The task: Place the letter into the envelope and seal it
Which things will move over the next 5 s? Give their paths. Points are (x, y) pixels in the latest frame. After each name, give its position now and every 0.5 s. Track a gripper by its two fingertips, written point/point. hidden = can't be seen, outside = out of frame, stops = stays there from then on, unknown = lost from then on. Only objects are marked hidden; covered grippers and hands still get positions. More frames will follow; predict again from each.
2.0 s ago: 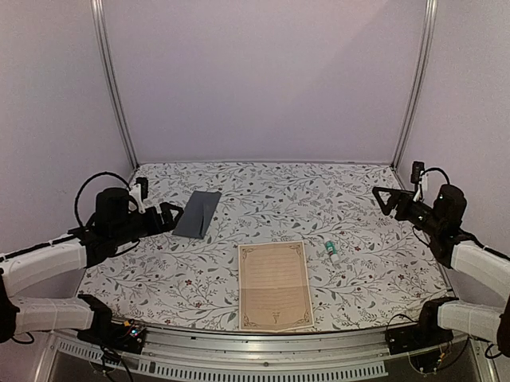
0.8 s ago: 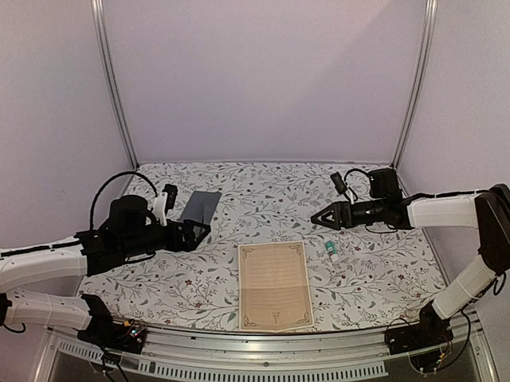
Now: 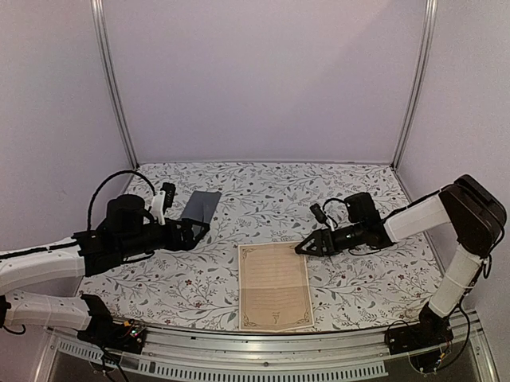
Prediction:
beige letter sheet: (274, 285) (274, 285) (274, 284) (274, 264) (283, 217) (270, 189) (240, 177) (227, 179) (221, 192) (218, 205) (214, 217)
robot's left gripper: (187, 226)/(209, 227) (187, 226)/(209, 228) (188, 226)/(210, 228) (188, 223)/(210, 226) (193, 223)/(212, 227) (204, 224)/(218, 230) (200, 226)/(202, 230) (188, 225)/(180, 230) (184, 226)/(175, 231) (177, 223)/(175, 224) (182, 226)/(182, 226)
robot's right gripper: (296, 250)/(307, 250) (290, 256)/(298, 256) (291, 256)/(293, 256) (292, 234)/(292, 234) (300, 196)/(301, 196) (301, 147)/(301, 148) (270, 139)/(270, 139) (254, 149)/(254, 149) (250, 158)/(250, 158) (249, 176)/(249, 176) (235, 223)/(238, 208)

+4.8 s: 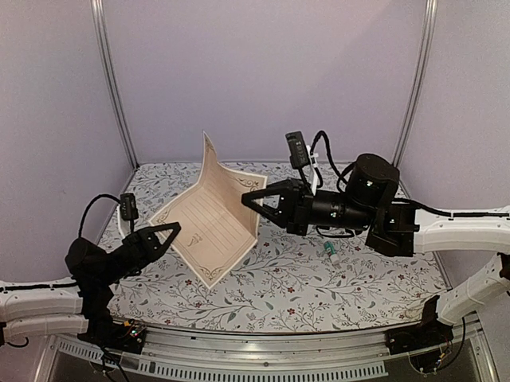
beige letter sheet: (214, 216) (216, 219) (224, 218) (233, 224) (233, 233) (225, 241) (224, 247) (219, 251) (216, 253) stops
robot's left gripper: (179, 225)/(179, 225) (186, 222)/(186, 222) (190, 226)/(190, 226) (192, 231)/(192, 231) (194, 238)/(194, 238) stops
robot's right gripper: (242, 199)/(243, 197) (237, 261)/(233, 236) (266, 199)/(276, 177) (316, 157)/(332, 148) (284, 218)/(289, 198) (257, 275)/(252, 247) (242, 252)/(245, 226) (239, 253)/(242, 226) (232, 263)/(232, 245) (231, 260)/(231, 252) (228, 258)/(228, 257)

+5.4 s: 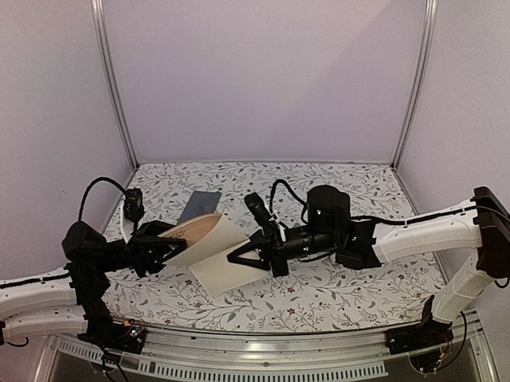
beige letter sheet: (215, 253) (222, 258) (227, 246) (228, 249) (223, 270) (230, 281) (242, 280) (239, 274) (237, 269) stops
robot's left gripper: (191, 232)/(186, 243) (189, 233)/(182, 247) (200, 246)/(192, 260) (181, 223)/(176, 238) (189, 218)/(188, 229) (224, 249)/(219, 264) (233, 258)/(228, 277) (229, 256)/(228, 264) (225, 245)/(223, 268) (222, 245)/(221, 265) (224, 257)/(224, 257)
robot's right gripper: (229, 258)/(229, 258) (232, 262)/(232, 262) (234, 229)/(234, 228) (248, 222)/(248, 222) (238, 256)/(238, 255) (234, 256)/(234, 255) (236, 253)/(236, 251) (234, 253)/(234, 251) (234, 254)/(234, 254) (233, 265)/(233, 264) (235, 263)/(235, 262)

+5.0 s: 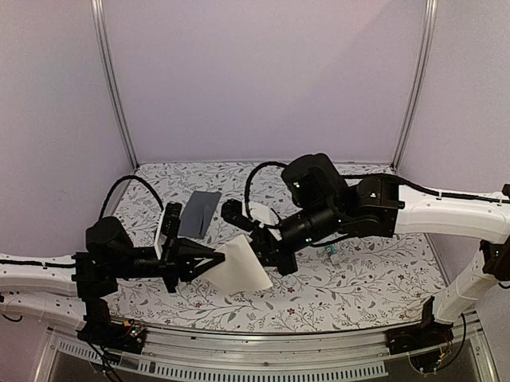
beige letter sheet: (235, 266) (232, 257) (235, 257) (238, 272) (237, 273) (237, 276) (240, 287) (225, 275) (204, 262) (194, 255) (191, 254)
robot's left gripper: (224, 257)/(224, 257) (217, 247)/(217, 247) (219, 249)/(219, 249) (226, 267)/(226, 267) (223, 268)/(223, 268) (224, 261)/(221, 276) (240, 271)/(239, 279) (230, 260)/(230, 260) (188, 245)/(188, 245) (179, 238)/(179, 238) (175, 236)/(175, 236)
robot's right gripper: (235, 263)/(235, 262) (260, 273)/(265, 236) (266, 263)/(272, 220) (243, 271)/(247, 232) (247, 269)/(246, 263) (247, 269)/(247, 269) (248, 283)/(248, 283) (248, 293)/(249, 255) (226, 270)/(227, 237) (205, 263)/(204, 244) (200, 256)/(200, 256)

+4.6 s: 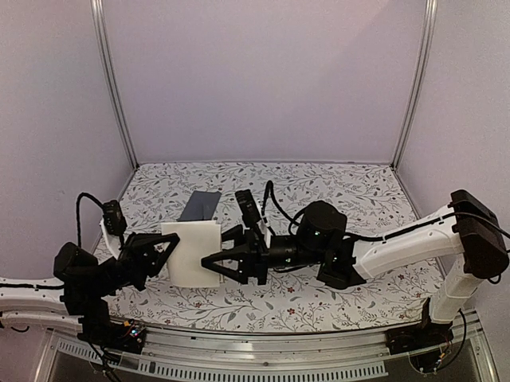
beige letter sheet: (193, 254) (190, 254) (232, 234) (274, 225) (301, 224) (310, 226) (310, 230) (326, 224) (328, 206) (322, 206) (303, 230)
gray envelope: (198, 214) (198, 214) (198, 214) (198, 214) (198, 214) (198, 214) (201, 217) (248, 238) (262, 255) (267, 263) (268, 275)
robot's left gripper: (178, 236)/(178, 236) (175, 236)/(175, 236) (168, 212)/(181, 216) (171, 219)/(192, 217) (196, 210)/(212, 209) (201, 218)/(211, 218) (211, 221)/(211, 221) (245, 251)/(245, 251) (258, 268)/(258, 268) (245, 277)/(245, 277) (240, 280)/(240, 280)
robot's right gripper: (202, 262)/(202, 248) (200, 256)/(200, 256) (232, 232)/(232, 232) (284, 229)/(284, 228) (312, 223)/(312, 223) (317, 227)/(317, 227) (317, 230)/(317, 230) (332, 225)/(332, 225) (337, 206)/(337, 205) (331, 205)/(331, 205) (312, 227)/(312, 227)

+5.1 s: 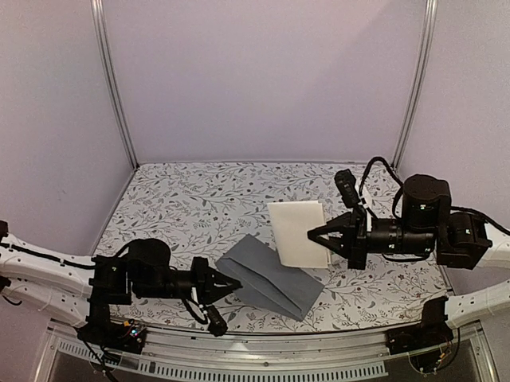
beige letter sheet: (300, 234) (285, 265) (279, 268) (273, 272) (269, 277) (267, 283) (266, 286) (265, 288) (261, 287) (259, 286) (257, 285)
gray envelope: (269, 277) (270, 287) (269, 289) (268, 291) (266, 293) stops
robot's right gripper: (308, 234)/(308, 234) (292, 264)/(292, 264) (281, 272)/(281, 271) (276, 268)/(276, 268) (270, 280)/(270, 280) (267, 286)/(267, 285) (276, 293)/(276, 293) (269, 293)/(269, 293) (262, 292)/(262, 292) (260, 288)/(262, 287) (251, 296)/(263, 281)

